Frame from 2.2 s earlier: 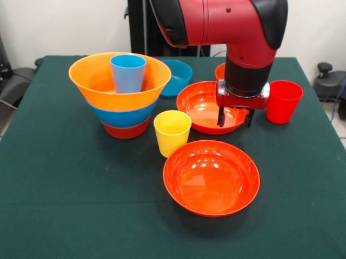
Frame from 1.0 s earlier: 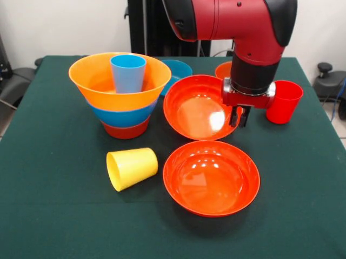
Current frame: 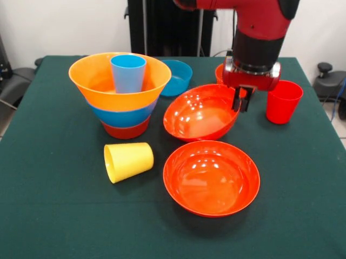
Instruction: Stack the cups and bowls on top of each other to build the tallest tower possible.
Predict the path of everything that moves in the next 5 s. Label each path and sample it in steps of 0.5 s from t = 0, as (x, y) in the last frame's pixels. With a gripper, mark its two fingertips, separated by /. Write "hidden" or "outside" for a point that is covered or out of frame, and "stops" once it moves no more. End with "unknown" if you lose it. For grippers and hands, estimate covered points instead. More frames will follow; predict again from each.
shallow red bowl: (202, 113) (210, 103) (215, 95) (219, 78) (224, 53) (225, 28) (209, 11) (181, 2) (163, 1) (157, 6) (148, 22)
gripper: (240, 112)/(240, 112) (247, 93)/(247, 93) (254, 84)/(254, 84) (259, 64)/(259, 64) (266, 37)/(266, 37) (273, 1)/(273, 1) outside outside outside outside outside

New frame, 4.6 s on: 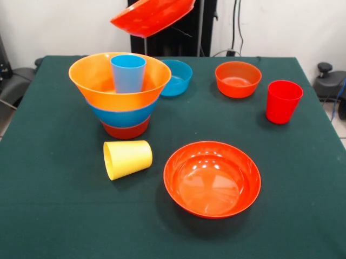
shallow red bowl: (156, 7) (146, 26) (142, 36) (142, 36) (141, 34) (136, 26) (128, 26) (124, 32) (118, 36) (116, 39) (124, 44)
gripper: outside (181, 1)/(181, 1) (176, 13)/(176, 13) (176, 12)/(176, 12) (176, 11)/(176, 11) (170, 1)/(170, 1) outside (155, 7)/(155, 7) (149, 14)/(149, 14) (147, 15)/(147, 15) (156, 22)/(156, 22)

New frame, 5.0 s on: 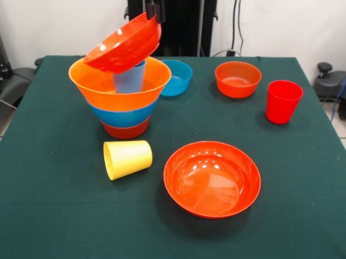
shallow red bowl: (124, 44) (125, 44) (126, 46) (135, 48) (149, 53) stops
gripper: (156, 22)/(156, 22) (166, 30)/(166, 30) (168, 36)/(168, 36) (174, 44)/(169, 43) (180, 48)/(160, 46) (179, 49)/(159, 46) (180, 45)/(159, 42) (188, 29)/(166, 26) (204, 27)/(180, 25) (231, 55)/(207, 54) (238, 92)/(216, 91)

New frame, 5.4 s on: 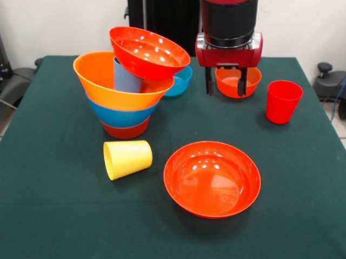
gripper: (239, 96)/(217, 95) (240, 84)/(216, 83) (238, 59)/(213, 59) (223, 48)/(198, 46) (208, 43)/(185, 42) (195, 44)/(174, 42) (187, 44)/(166, 42) (183, 49)/(163, 47) (179, 54)/(159, 52) (174, 55)/(154, 53) (174, 55)/(154, 53)

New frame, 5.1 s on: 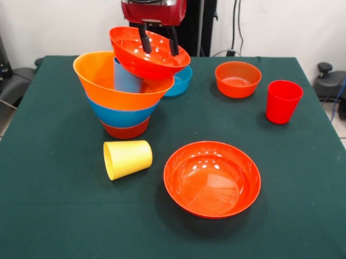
gripper: (172, 55)/(152, 53) (165, 55)/(146, 53) (157, 55)/(138, 53) (149, 55)/(130, 52) (153, 54)/(134, 52) (158, 53)/(139, 51) (154, 52)/(136, 50) (153, 51)/(135, 49) (151, 51)/(133, 49) (144, 50)/(126, 48) (144, 51)/(126, 49)

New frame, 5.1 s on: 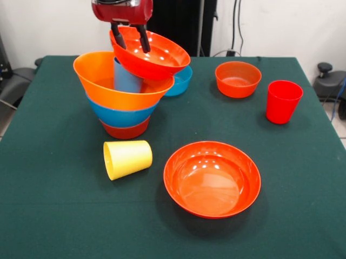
shallow red bowl: (149, 53) (149, 53) (149, 53) (147, 52) (143, 51) (138, 50) (138, 50) (137, 50) (134, 49) (129, 47) (127, 46)
gripper: (145, 52)/(128, 51) (147, 55)/(130, 54) (148, 58)/(131, 57) (146, 58)/(129, 57) (131, 49)/(114, 47) (124, 43)/(107, 42) (125, 43)/(108, 42) (125, 43)/(107, 42) (119, 44)/(101, 42) (115, 44)/(98, 42) (108, 39)/(90, 37)

